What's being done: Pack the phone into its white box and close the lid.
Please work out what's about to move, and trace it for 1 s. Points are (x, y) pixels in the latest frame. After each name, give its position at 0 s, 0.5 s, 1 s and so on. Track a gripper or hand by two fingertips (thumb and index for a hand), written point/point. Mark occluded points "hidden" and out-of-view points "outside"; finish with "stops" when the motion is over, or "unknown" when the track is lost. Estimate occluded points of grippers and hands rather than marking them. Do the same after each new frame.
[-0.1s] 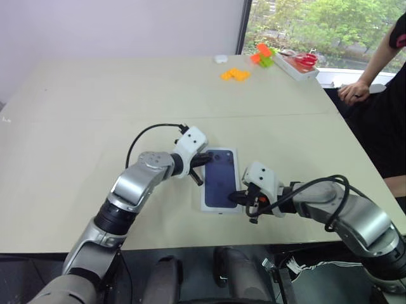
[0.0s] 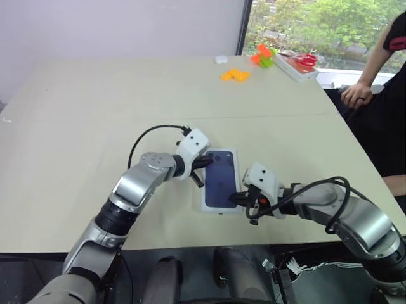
left gripper: (213, 158)/(212, 161) (172, 145)/(171, 148) (105, 161)/(104, 165)
right gripper: (229, 199)/(230, 196) (246, 161)/(246, 159) (270, 144)/(271, 143)
human hand: (343, 93)/(343, 103) (342, 44)/(340, 51) outside

